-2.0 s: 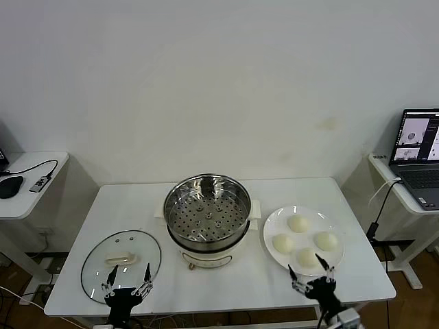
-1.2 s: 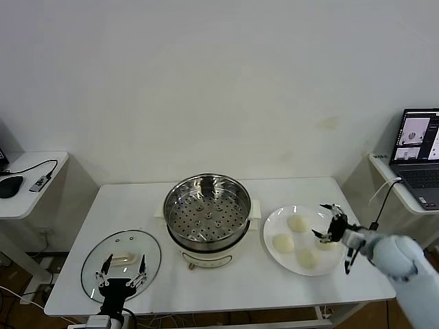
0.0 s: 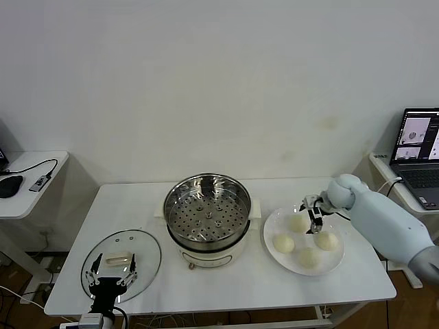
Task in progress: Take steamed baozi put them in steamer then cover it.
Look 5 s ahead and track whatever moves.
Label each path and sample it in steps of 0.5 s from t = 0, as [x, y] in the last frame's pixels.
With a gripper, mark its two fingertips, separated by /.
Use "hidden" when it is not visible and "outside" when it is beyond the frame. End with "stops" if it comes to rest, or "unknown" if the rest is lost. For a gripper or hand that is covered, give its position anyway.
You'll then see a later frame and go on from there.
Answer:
white baozi: [298, 223] [298, 223] [300, 221] [296, 203] [268, 179] [227, 176] [206, 186] [204, 192] stops
robot's right gripper: [299, 212]/[305, 233] [297, 217]/[301, 235] [299, 215]/[303, 230] [293, 189]/[298, 205] [251, 165]/[258, 182] [211, 175]/[222, 189] [195, 186]/[211, 195] [197, 190]/[214, 197] [198, 182]/[220, 194] [237, 174]/[252, 196] [291, 200]/[301, 225]

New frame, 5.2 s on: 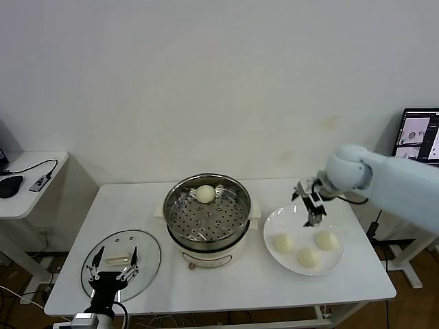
white baozi: [283, 243] [283, 243] [283, 243] [283, 243] [283, 242] [271, 213] [259, 185] [234, 188] [205, 200] [183, 210] [183, 210]
robot's left gripper: [102, 247]/[135, 247] [96, 246]/[129, 246] [93, 247]/[126, 246] [92, 247]/[125, 246] [92, 246]/[125, 246] [94, 244]/[127, 245] [95, 243]/[128, 243] [93, 242]/[126, 241] stops
robot's right gripper: [297, 213]/[307, 238] [292, 229]/[300, 253] [283, 233]/[291, 256] [282, 236]/[288, 255] [285, 236]/[289, 251] [289, 206]/[293, 222] [253, 174]/[256, 191] [206, 189]/[208, 207] [187, 201]/[187, 218] [186, 197]/[186, 220] [223, 182]/[228, 207]

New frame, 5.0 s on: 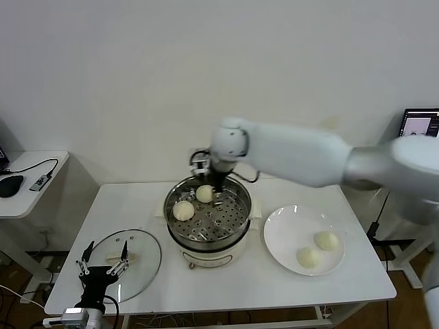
white baozi: [308, 258] [308, 258] [308, 258] [308, 258] [308, 257] [309, 257] [311, 251] [300, 216] [272, 192] [228, 195] [207, 213]
robot's right gripper: [223, 182]/[228, 207] [283, 197]/[291, 223] [307, 224]/[316, 249] [308, 239]/[316, 264] [305, 249]/[312, 271] [304, 250]/[309, 270] [306, 246]/[311, 262] [302, 214]/[305, 228] [264, 180]/[269, 196] [213, 195]/[223, 208] [198, 215]/[211, 224]

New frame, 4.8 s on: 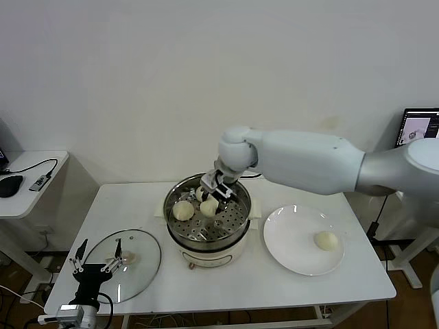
white baozi: [210, 207] [204, 222] [206, 228] stops
white baozi: [327, 241] [327, 241] [327, 241] [327, 241] [327, 241] [327, 241] [327, 241] [327, 241] [327, 239] [324, 227] [299, 196]
robot's right gripper: [203, 207]/[215, 218] [198, 223]/[212, 231] [198, 228]/[216, 236] [198, 209]/[222, 223] [245, 184]/[259, 207] [305, 199]/[313, 223] [325, 221]/[332, 245] [325, 230]/[331, 254] [325, 233]/[329, 251] [326, 221]/[330, 238] [297, 183]/[299, 201]

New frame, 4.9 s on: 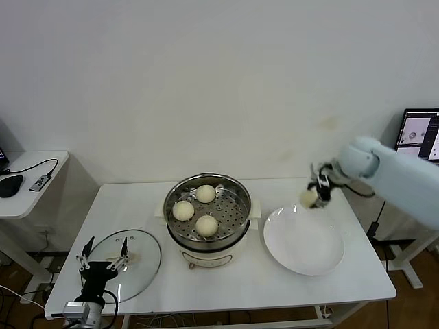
white baozi: [309, 198] [260, 188] [228, 190] [223, 200] [224, 203] [225, 205] stops
robot's left gripper: [92, 237]/[125, 238] [94, 237]/[126, 238] [89, 237]/[122, 237] [89, 237]/[121, 237] [87, 237]/[120, 237] [87, 237]/[120, 237] [93, 240]/[126, 240] [90, 241]/[123, 245] [92, 255]/[110, 271] [104, 252]/[111, 269] [108, 241]/[113, 258]
robot's right gripper: [305, 190]/[308, 207] [257, 172]/[257, 191] [226, 187]/[226, 205] [226, 196]/[225, 214] [228, 190]/[226, 213] [231, 177]/[225, 201] [242, 163]/[224, 184] [301, 186]/[275, 198] [362, 226]/[331, 228] [373, 245]/[342, 246] [367, 253]/[336, 254]

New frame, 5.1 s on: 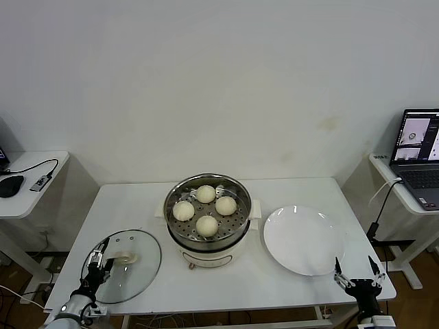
glass lid with cream handle: [121, 267] [121, 265] [121, 265] [112, 252] [103, 239] [110, 225] [141, 207] [176, 202] [197, 203] [205, 206] [207, 207]
robot's left gripper: [108, 239]/[113, 256] [109, 232]/[116, 249] [114, 236]/[118, 245] [115, 239]/[116, 241] [101, 227]/[102, 228] [91, 192]/[92, 194] [131, 176]/[132, 178] [174, 170]/[174, 172] [195, 172]/[195, 174] [202, 174]/[202, 176] [205, 177]/[205, 179]
robot's right gripper: [366, 255]/[335, 255] [358, 258]/[328, 259] [355, 260]/[325, 261] [352, 260]/[322, 262] [347, 259]/[318, 262] [344, 258]/[314, 262] [337, 259]/[308, 263] [336, 258]/[308, 264] [336, 260]/[307, 265] stops

